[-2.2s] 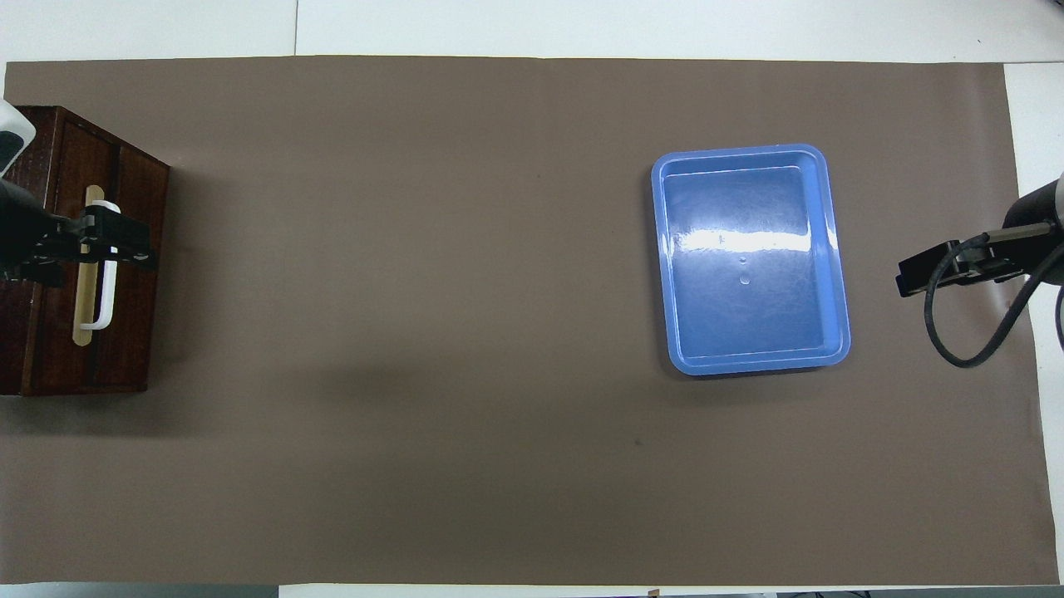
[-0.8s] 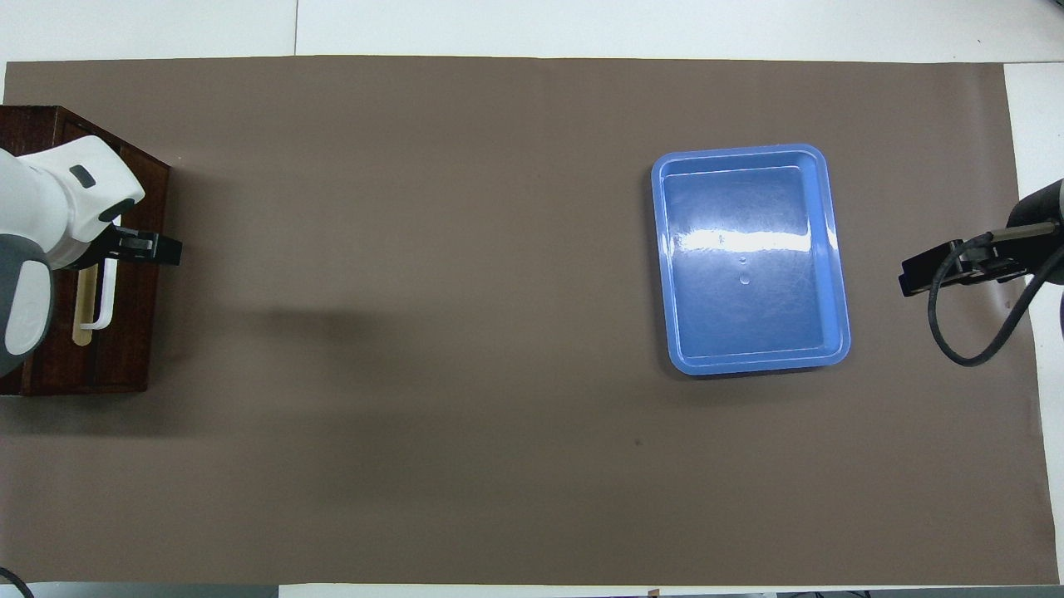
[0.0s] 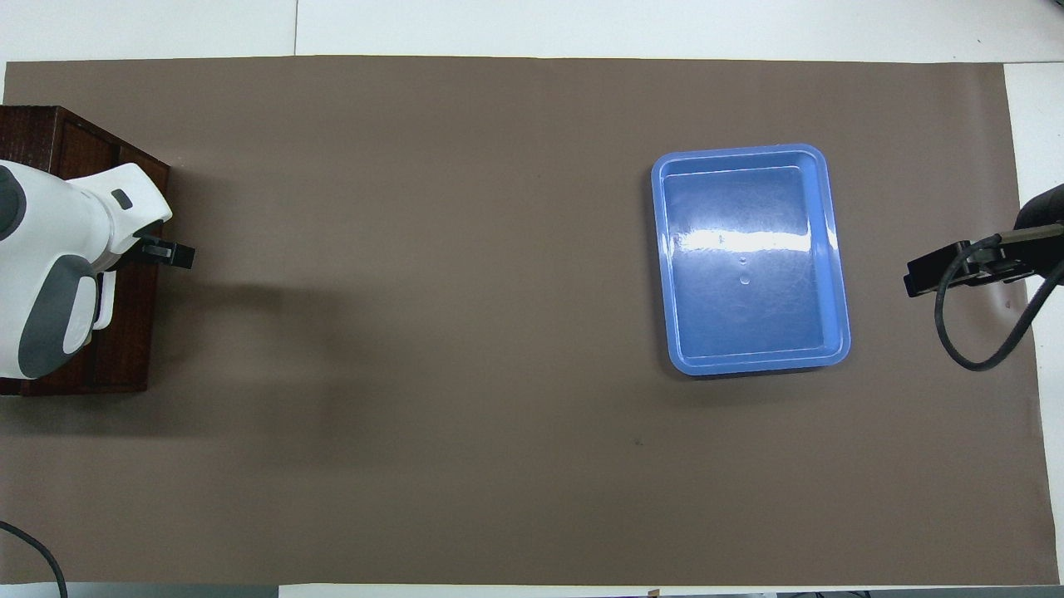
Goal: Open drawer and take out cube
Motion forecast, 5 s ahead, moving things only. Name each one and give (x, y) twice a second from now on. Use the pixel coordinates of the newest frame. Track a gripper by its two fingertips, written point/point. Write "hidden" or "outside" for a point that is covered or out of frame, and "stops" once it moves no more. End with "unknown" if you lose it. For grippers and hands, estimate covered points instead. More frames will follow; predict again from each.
wooden drawer with white handle: (80, 259) (97, 256) (136, 252) stops
yellow cube: hidden hidden hidden hidden (156, 259) (154, 263) (143, 248) (231, 230) (403, 257) (513, 301) (525, 317)
robot's left gripper: (176, 254)/(103, 240) (249, 244)/(178, 236) (318, 244)/(249, 244) (263, 190)/(184, 205) (160, 197)/(92, 225) (176, 234)/(110, 261) (152, 231)/(112, 249) (233, 200)/(203, 235) (402, 213)/(402, 257) (489, 284)/(501, 324) (502, 303)/(515, 342)
robot's right gripper: (1003, 272)/(914, 285) (1005, 272)/(916, 285) (1005, 272)/(916, 285) (1005, 272)/(916, 286) (1004, 273)/(915, 286) (1003, 273)/(915, 287) (975, 292)/(887, 293) (809, 330)/(740, 291) (646, 339)/(605, 279) (580, 342)/(554, 280) (541, 343)/(516, 281)

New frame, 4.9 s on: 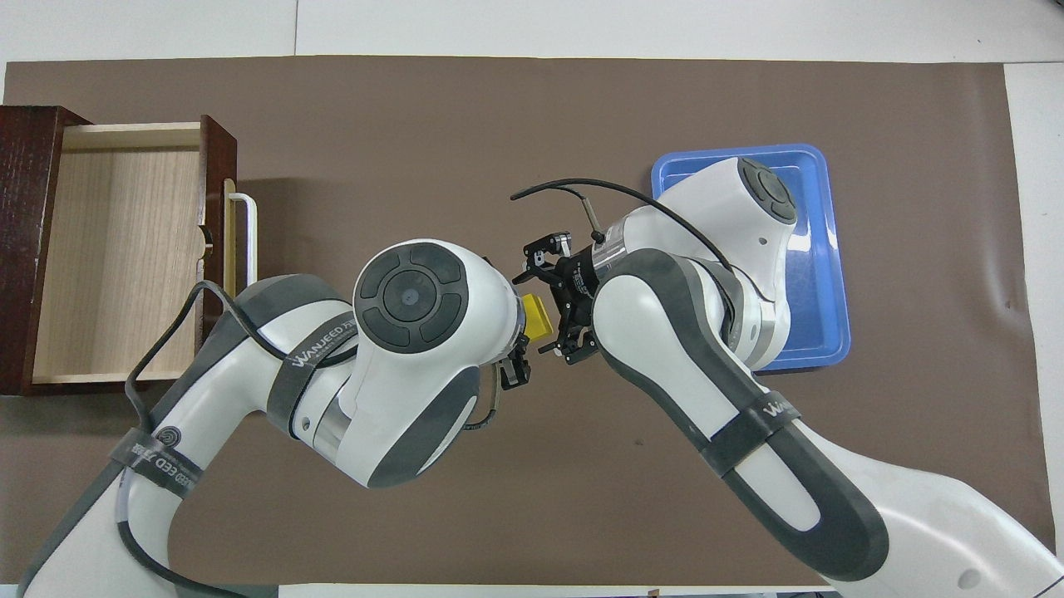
wooden drawer with white handle: (136, 252) (136, 252) (136, 252) (136, 252) (136, 252) (136, 252) (123, 253) (96, 256) (81, 259) stops
yellow cube: (525, 317) (524, 317) (522, 316) (519, 309) (521, 299) (577, 269) (675, 251) (758, 271) (753, 298) (732, 306) (716, 307)
robot's left gripper: (502, 303)/(516, 342) (500, 303)/(514, 341) (499, 301)/(513, 340) (495, 296)/(509, 335) (478, 279)/(498, 335) (339, 222)/(355, 289) (222, 212)/(218, 278) (145, 207)/(138, 274) (84, 207)/(78, 274) (128, 172)/(106, 243) (132, 218)/(52, 260)
robot's right gripper: (545, 345)/(521, 283) (540, 340)/(516, 277) (535, 337)/(515, 285) (530, 331)/(516, 294) (532, 318)/(517, 281) (567, 295)/(555, 258) (685, 263)/(675, 226) (761, 291)/(748, 258) (751, 317)/(738, 285) (728, 326)/(719, 294) (714, 327)/(707, 295)

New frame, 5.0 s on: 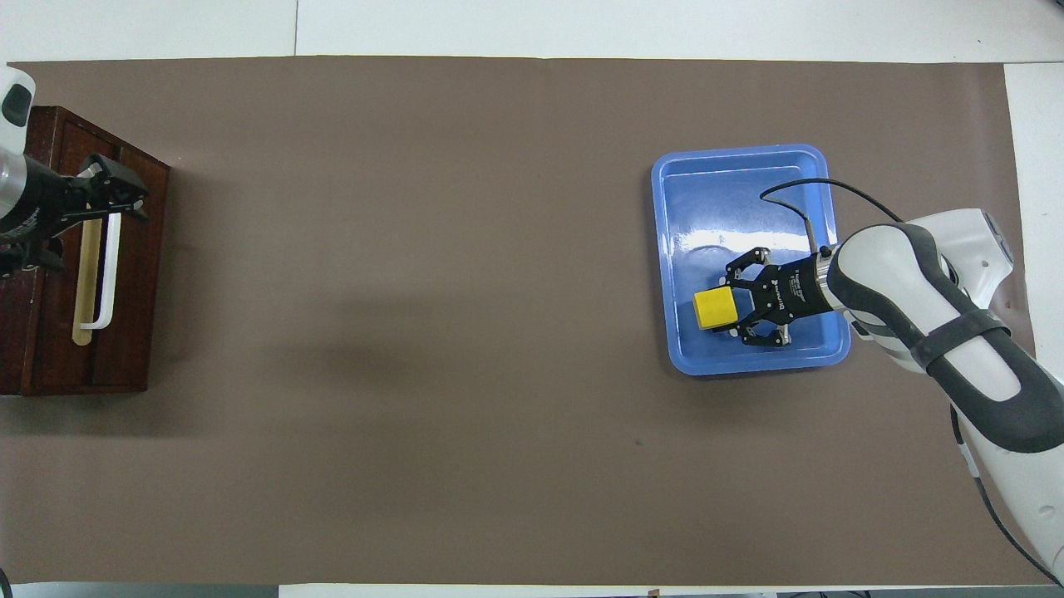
robot's left gripper: (136, 214)/(59, 260) (117, 286)/(17, 300) (163, 292)/(72, 301) stops
robot's right gripper: (714, 327)/(707, 295) (722, 334)/(711, 282) (726, 331)/(714, 274) (750, 316)/(730, 260) (773, 302)/(749, 245) (795, 293)/(761, 241) (806, 291)/(768, 241) (808, 289)/(766, 243) (807, 287)/(763, 244) (803, 284)/(757, 245) (814, 267)/(763, 235)

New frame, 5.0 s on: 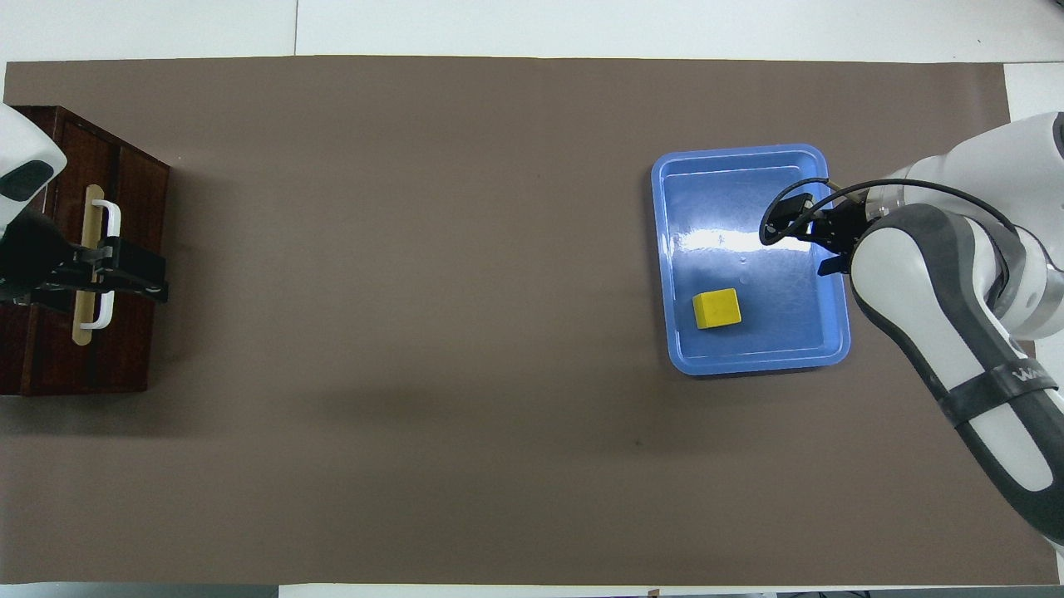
robot's right gripper: (817, 266)/(764, 235) (822, 264)/(768, 235) (822, 264)/(768, 235) (823, 264)/(769, 235) (823, 264)/(769, 235) (824, 264)/(769, 234) (823, 259)/(769, 230) (828, 245)/(773, 216) (843, 249)/(779, 232) (921, 243)/(842, 244) (962, 286)/(868, 294)

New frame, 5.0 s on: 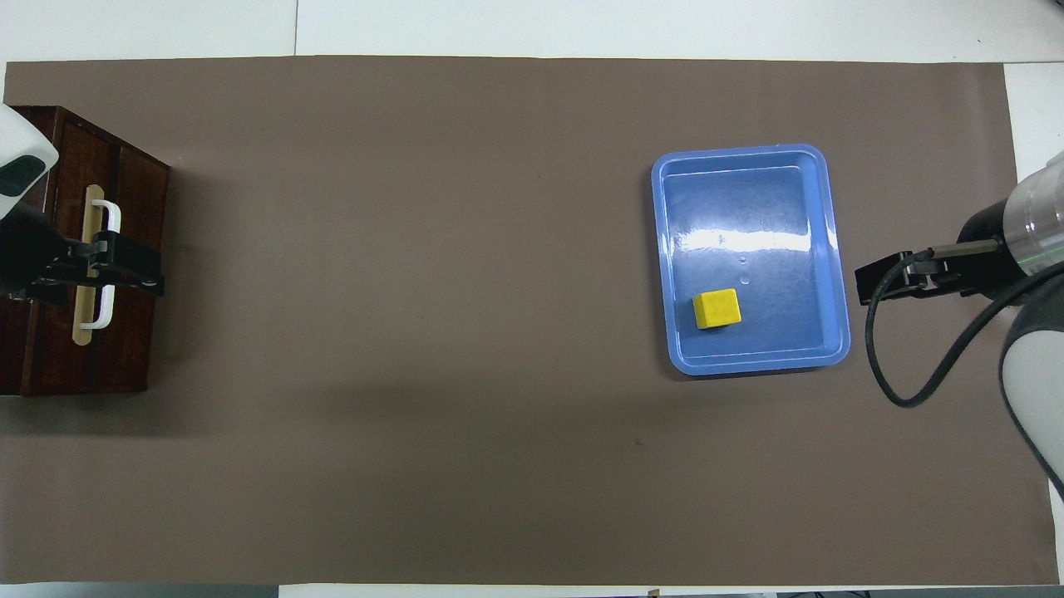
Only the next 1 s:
robot's right gripper: (959, 285)/(866, 292) (1005, 305)/(907, 309) (1010, 307)/(911, 310)

